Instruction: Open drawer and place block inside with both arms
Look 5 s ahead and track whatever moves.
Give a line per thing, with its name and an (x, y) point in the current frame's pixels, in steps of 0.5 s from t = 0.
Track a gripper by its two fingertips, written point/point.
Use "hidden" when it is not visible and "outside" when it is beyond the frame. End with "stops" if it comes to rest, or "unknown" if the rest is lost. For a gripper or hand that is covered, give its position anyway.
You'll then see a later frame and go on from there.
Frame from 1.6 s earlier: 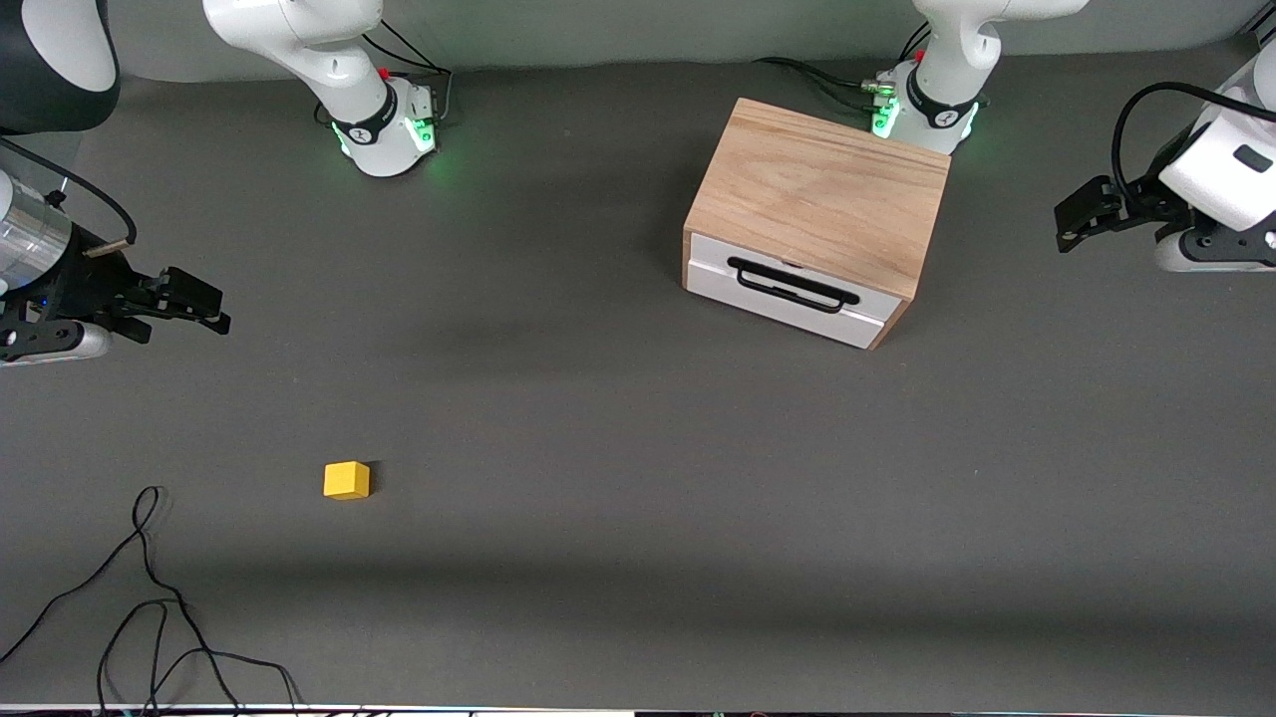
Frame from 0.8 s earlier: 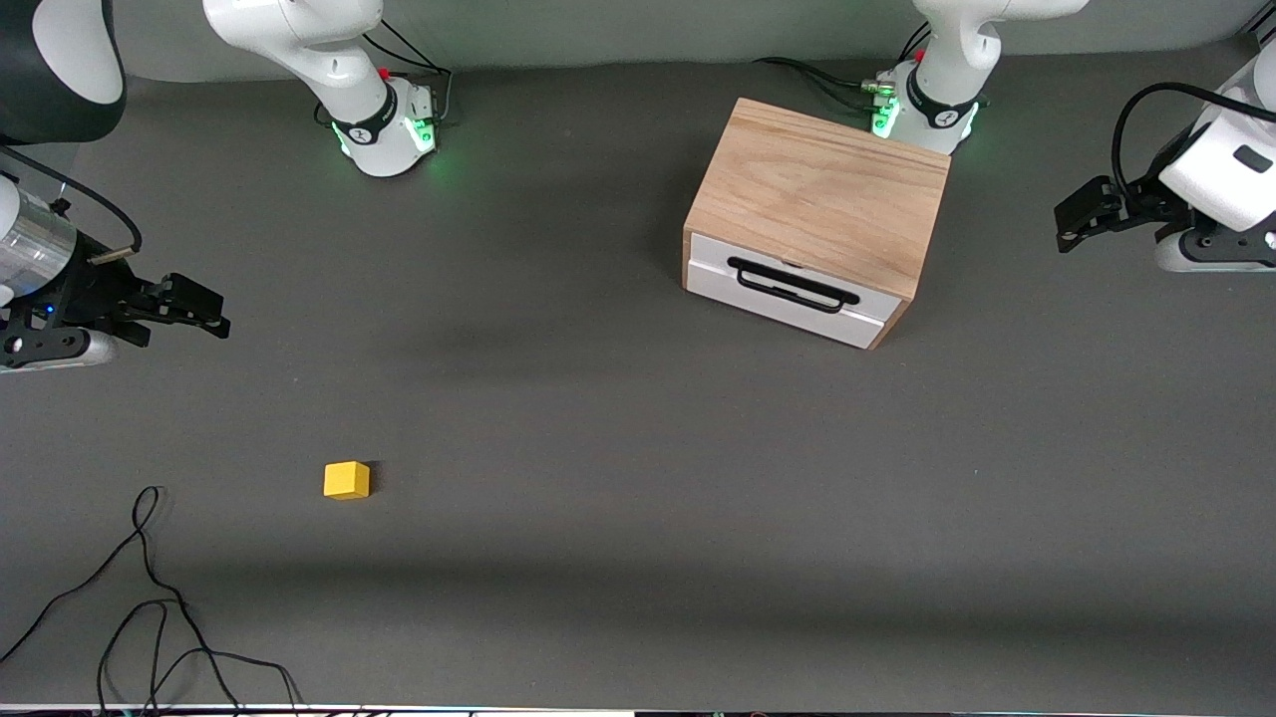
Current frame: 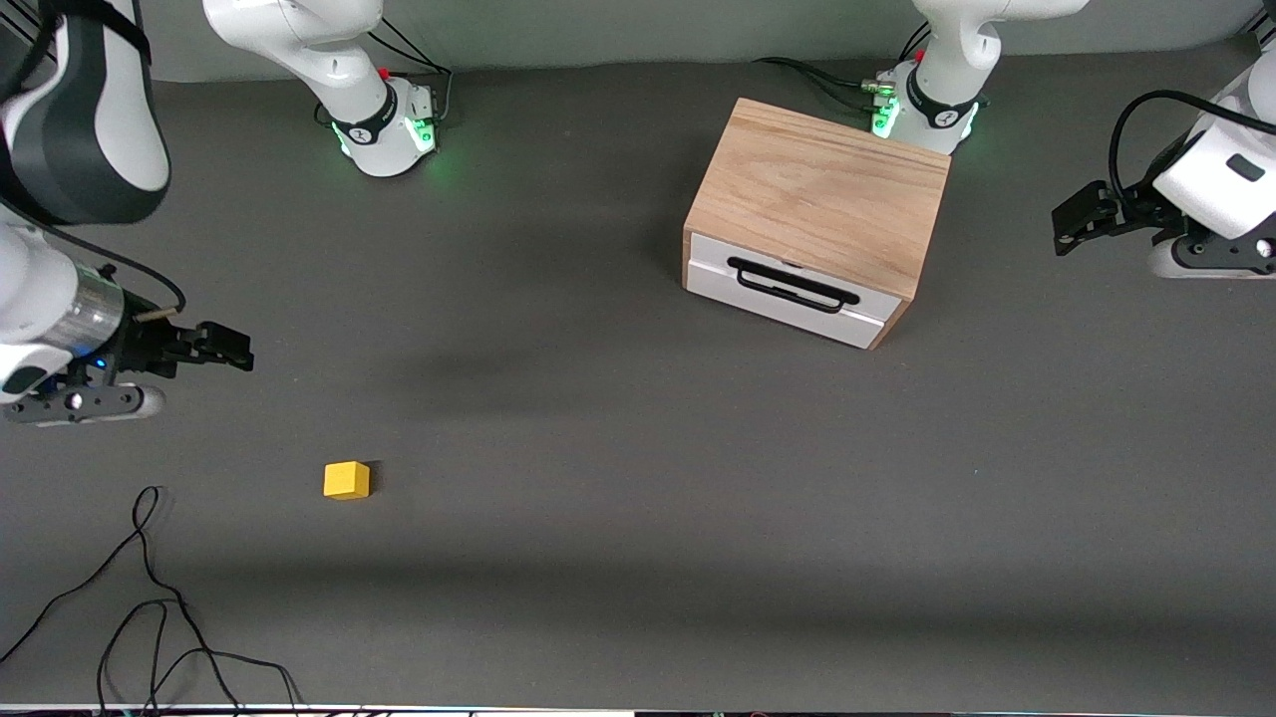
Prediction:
robot's left gripper: (1062, 248)/(1153, 247) (1040, 263)/(1125, 257) (951, 308)/(1020, 280) (840, 334)/(891, 288) (800, 355)/(837, 304) (797, 350)/(832, 301) (795, 346)/(829, 298) (792, 346)/(825, 299) (793, 336)/(815, 302) (801, 327)/(806, 319) (797, 348)/(802, 339)
robot's right gripper: (178, 371)/(248, 365) (207, 408)/(274, 402) (243, 436)/(305, 431) (269, 468)/(327, 464) (294, 483)/(348, 480) (309, 486)/(362, 482) (319, 484)/(371, 480) stops

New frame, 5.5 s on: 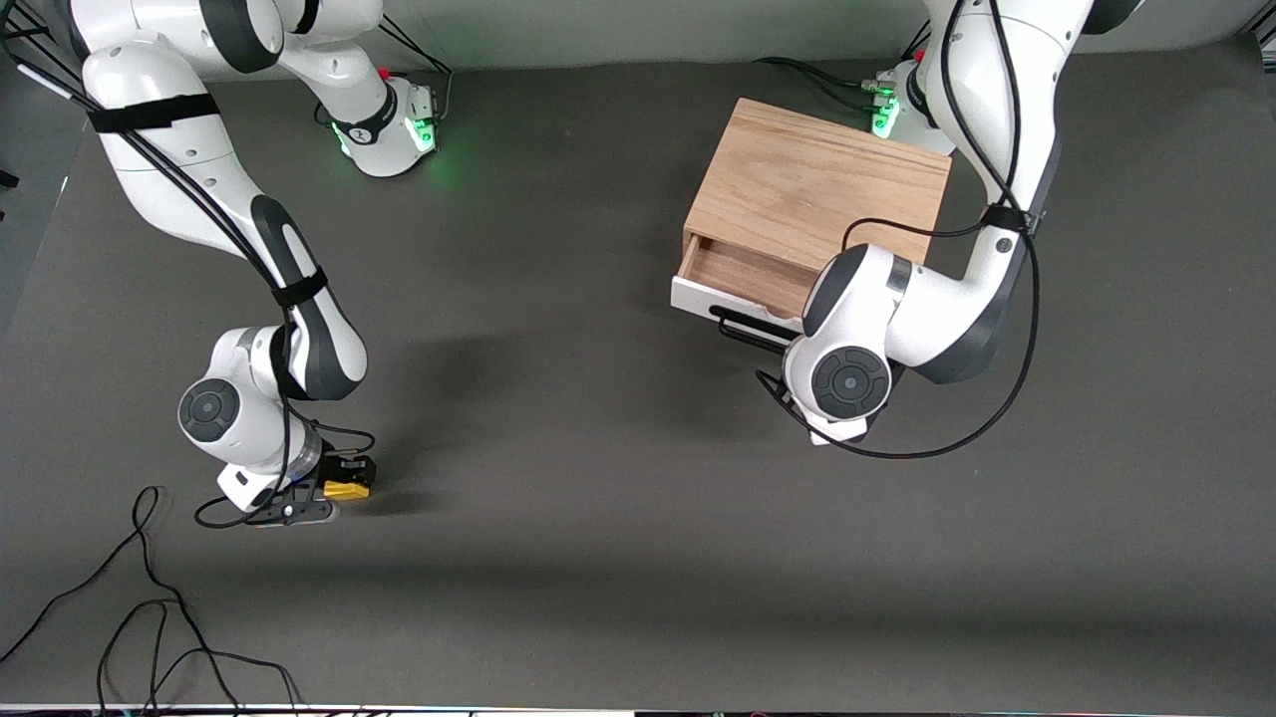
yellow block: (347, 480) (347, 480) (347, 480) (347, 486) (348, 479) (431, 426) (602, 341) hidden hidden hidden hidden
robot's left gripper: (795, 361)/(800, 353) (794, 369)/(798, 360) (797, 390)/(808, 371) (801, 416)/(835, 363) (887, 361)/(940, 307) (949, 290)/(1027, 253) (1016, 291)/(1104, 270) (1068, 302)/(1159, 286) (1061, 300)/(1152, 286) (1068, 281)/(1159, 268) (1054, 267)/(1142, 257)
robot's right gripper: (330, 486)/(366, 483) (333, 486)/(364, 483) (333, 486)/(364, 484) (333, 490)/(364, 488) (334, 488)/(367, 483) (409, 427)/(448, 426) (584, 335)/(624, 339) (711, 294)/(747, 299) stops

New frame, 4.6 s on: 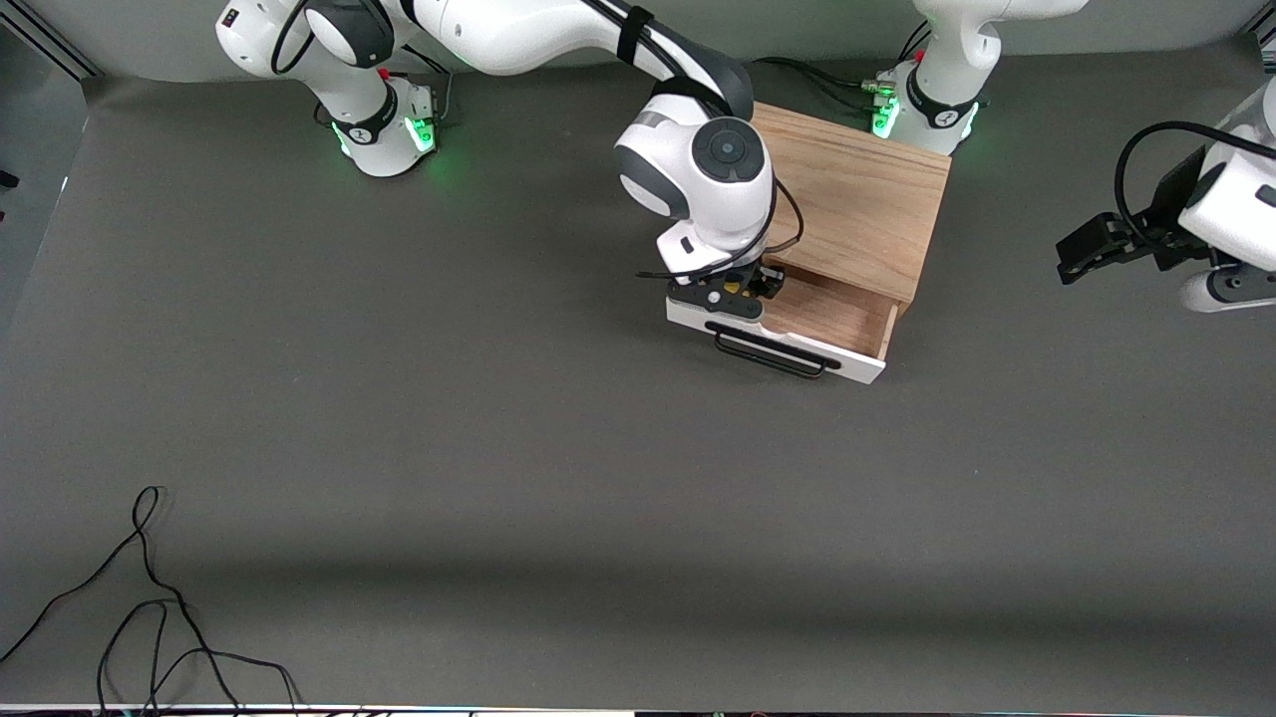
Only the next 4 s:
robot's right gripper: (718, 291)/(750, 299) (715, 298)/(747, 306) (708, 297)/(762, 310) (707, 268)/(769, 281) (559, 324)/(627, 341) (315, 360)/(386, 369) (185, 338)/(255, 341) (164, 328)/(237, 327) (154, 326)/(229, 318)

